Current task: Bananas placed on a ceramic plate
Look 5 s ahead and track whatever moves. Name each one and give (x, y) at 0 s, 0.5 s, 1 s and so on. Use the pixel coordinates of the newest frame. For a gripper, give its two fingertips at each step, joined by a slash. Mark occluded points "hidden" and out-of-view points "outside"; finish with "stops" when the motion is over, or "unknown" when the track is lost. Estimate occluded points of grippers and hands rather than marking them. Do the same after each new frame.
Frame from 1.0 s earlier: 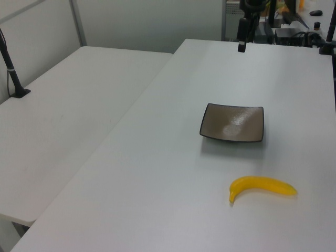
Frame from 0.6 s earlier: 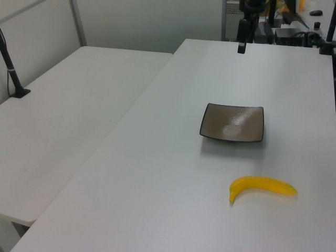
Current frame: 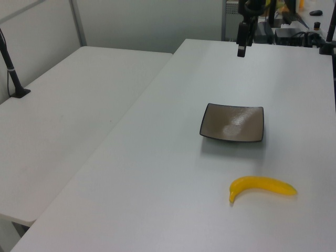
yellow banana: (261, 185) (261, 185) (261, 185) (261, 185) (261, 185) (261, 185) (261, 185) (261, 185) (261, 185) (261, 184) (260, 172)
gripper: (248, 46)/(241, 56) (245, 59)/(242, 70) (252, 79)/(258, 95) (264, 104)/(273, 121) (261, 128)/(267, 147) (260, 146)/(265, 165) (256, 161)/(261, 179) (254, 169)/(258, 188) (255, 175)/(259, 191) (256, 181)/(257, 188) (255, 172)/(257, 179)

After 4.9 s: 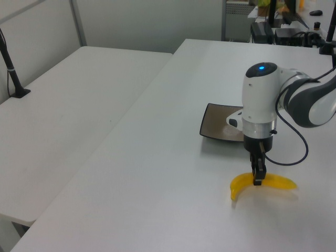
yellow banana: (261, 181) (258, 148) (253, 108) (245, 83) (237, 79) (234, 94) (232, 111) (238, 119) (236, 122) (230, 122) (230, 122)
gripper: (256, 178)/(257, 184) (253, 147)/(254, 153) (250, 105)/(250, 110) (243, 79)/(242, 83) (240, 73)/(236, 75) (238, 97)/(233, 99) (238, 112)/(232, 115) (239, 115)/(231, 119) (245, 104)/(229, 112) (250, 59)/(234, 66) (259, 46)/(248, 54)

